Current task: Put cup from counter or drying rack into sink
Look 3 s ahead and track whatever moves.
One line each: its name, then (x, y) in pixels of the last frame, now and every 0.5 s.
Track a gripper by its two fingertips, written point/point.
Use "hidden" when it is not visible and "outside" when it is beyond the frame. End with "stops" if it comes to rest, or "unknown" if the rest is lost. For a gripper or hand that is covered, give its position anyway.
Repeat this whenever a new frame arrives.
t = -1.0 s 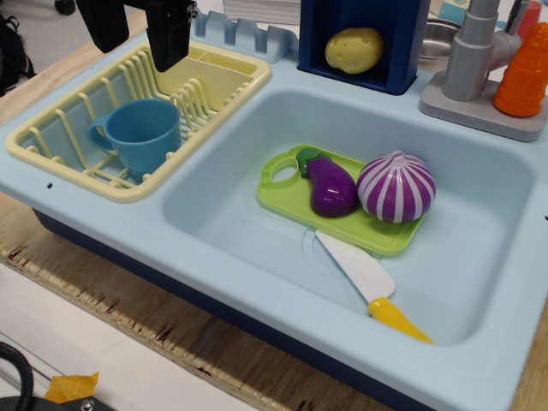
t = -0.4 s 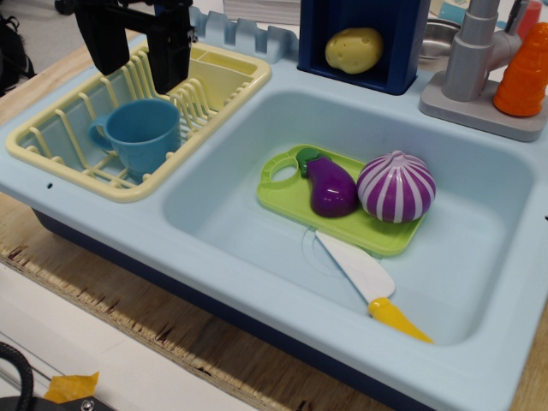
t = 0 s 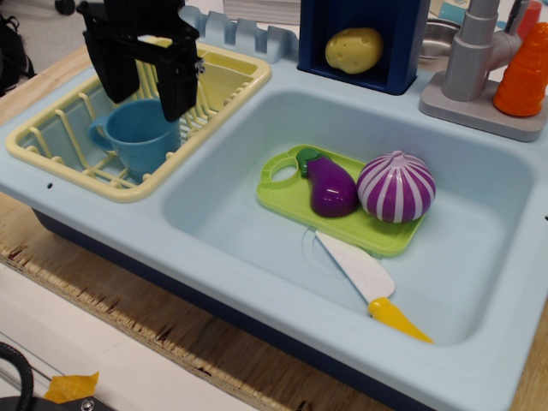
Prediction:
blue plastic cup: (140, 138) (137, 140) (133, 142) (117, 104) (134, 51) (188, 128) (287, 241)
black robot gripper: (124, 98)/(178, 115) (137, 127)/(173, 139) (151, 157)/(169, 164) (138, 117)/(157, 124) (159, 67)/(181, 74) (211, 147)/(234, 157) (275, 188)/(304, 199)

